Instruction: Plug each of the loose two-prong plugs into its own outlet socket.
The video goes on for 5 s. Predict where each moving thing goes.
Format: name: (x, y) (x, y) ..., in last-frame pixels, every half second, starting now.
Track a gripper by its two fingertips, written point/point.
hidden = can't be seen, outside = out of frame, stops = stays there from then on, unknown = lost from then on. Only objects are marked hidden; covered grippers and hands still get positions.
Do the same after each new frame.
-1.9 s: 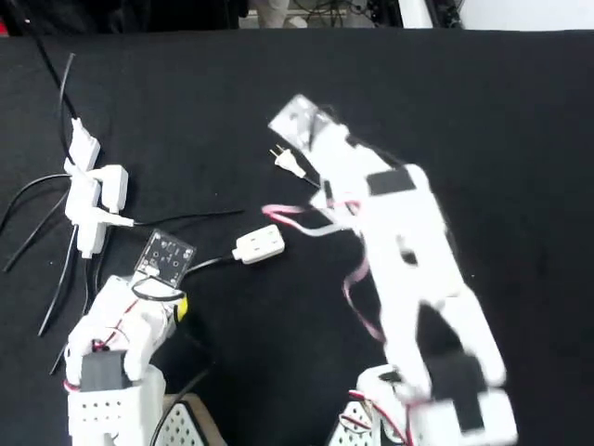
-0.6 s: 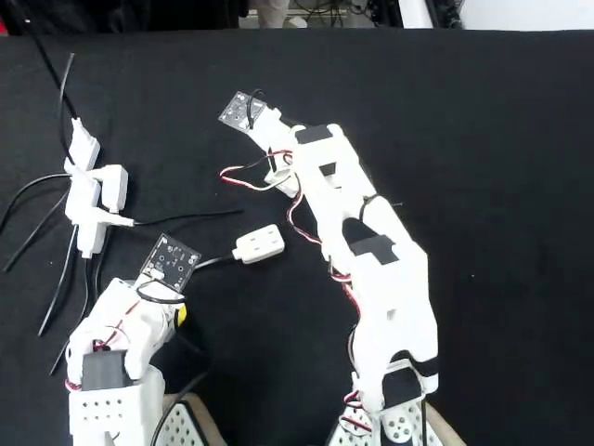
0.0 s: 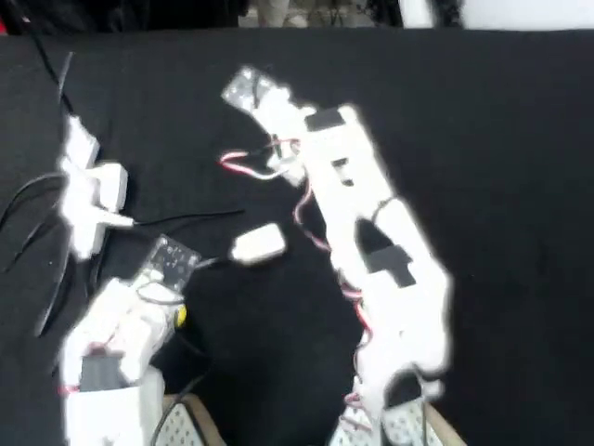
white two-prong plug with black cord: hidden hidden hidden (319, 217) (322, 225) (322, 225) (323, 224) (324, 224) (322, 222) (323, 223) (326, 231)
right gripper: (288, 167)/(303, 153) (288, 167)/(300, 156) (306, 186)/(316, 173) (337, 213)/(343, 198) (346, 200)/(361, 186) (325, 210)/(349, 207) (323, 213)/(351, 218) (329, 215)/(357, 225) (334, 216)/(356, 228) (335, 219)/(353, 229) (332, 226)/(348, 231)

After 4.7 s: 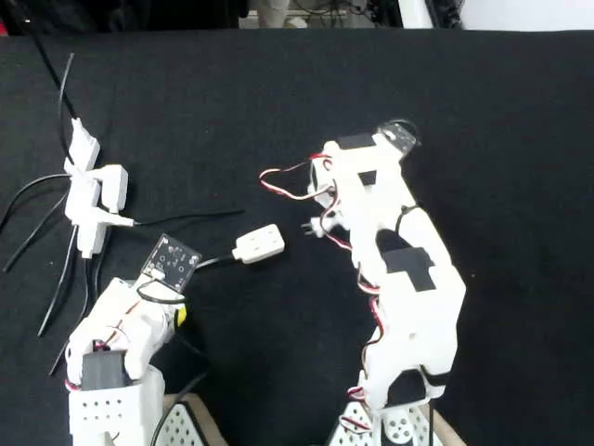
white two-prong plug with black cord: (324, 225) (327, 235) (329, 245) (329, 248) (329, 256) (327, 257) (323, 259) (317, 258) (300, 250) (283, 242) (272, 234)
right gripper: (335, 220)/(352, 230) (330, 230)/(346, 231) (325, 241)/(340, 232) (324, 244)/(340, 235) (322, 255)/(341, 244) (319, 253)/(338, 245) (315, 255)/(332, 248) (309, 255)/(325, 247) (292, 246)/(309, 239) (274, 238)/(292, 231) (261, 230)/(281, 224)

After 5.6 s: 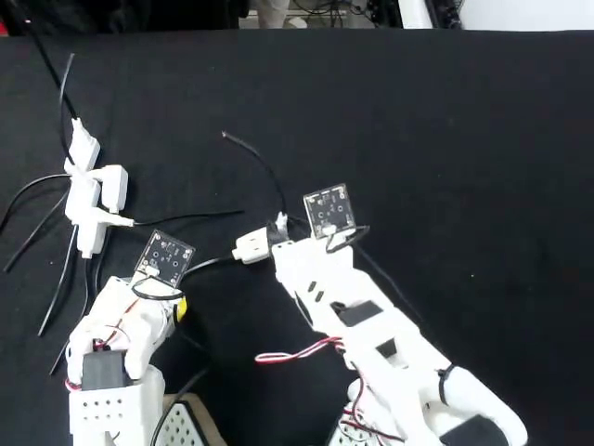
white two-prong plug with black cord: (281, 226) (266, 194) (250, 204) (245, 218) (242, 225) hidden hidden hidden hidden hidden hidden
left gripper: (185, 297)/(170, 290) (206, 281)/(165, 270) (231, 257)/(171, 245) (243, 252)/(188, 237) (237, 238)/(193, 224) (214, 254)/(175, 242) (192, 269)/(157, 260) (169, 285)/(138, 278) (165, 283)/(136, 277) (160, 282)/(133, 277) (158, 281)/(132, 277)
right gripper: (271, 223)/(289, 217) (254, 192)/(273, 188) (238, 205)/(258, 201) (234, 218)/(255, 213) (233, 221)/(255, 215) (244, 224)/(264, 217) (255, 227)/(273, 218) (265, 230)/(282, 220) (264, 231)/(280, 221) (263, 232)/(279, 222) (261, 237)/(276, 227)

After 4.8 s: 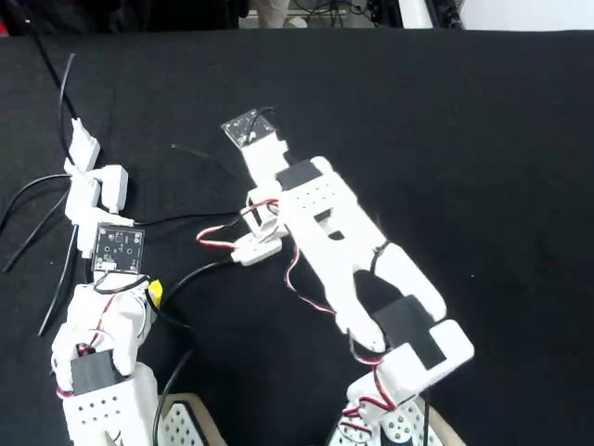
white two-prong plug with black cord: hidden hidden hidden (265, 240) (265, 240) hidden hidden hidden hidden (146, 172) (144, 173)
white outlet socket with black cord: (256, 247) (252, 253) (251, 252) (251, 252) (251, 252) (251, 252) (253, 252) hidden hidden (136, 197) (136, 199)
left gripper: (158, 281)/(132, 277) (158, 280)/(132, 277) (159, 279)/(132, 276) (181, 278)/(149, 271) (256, 275)/(216, 251) (267, 276)/(230, 246) (273, 276)/(242, 242) (244, 257)/(224, 235) (171, 203)/(138, 198) (165, 209)/(116, 206) (172, 227)/(110, 225)
right gripper: (262, 232)/(278, 223) (259, 243)/(275, 233) (268, 246)/(288, 235) (328, 245)/(360, 232) (399, 235)/(436, 233) (401, 236)/(437, 235) (402, 240)/(438, 239) (398, 244)/(434, 243) (396, 241)/(432, 240) (384, 240)/(420, 237) (377, 238)/(413, 235)

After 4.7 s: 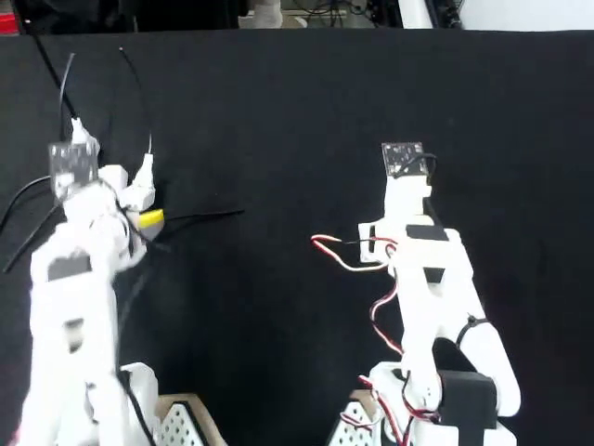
left gripper: (163, 212)/(107, 209) (178, 237)/(113, 236) (187, 262)/(120, 259) (192, 282)/(125, 275) (193, 292)/(126, 282) stops
right gripper: (379, 240)/(415, 236) (376, 236)/(412, 235) (373, 256)/(406, 254) (373, 284)/(399, 279) (373, 293)/(397, 288) stops

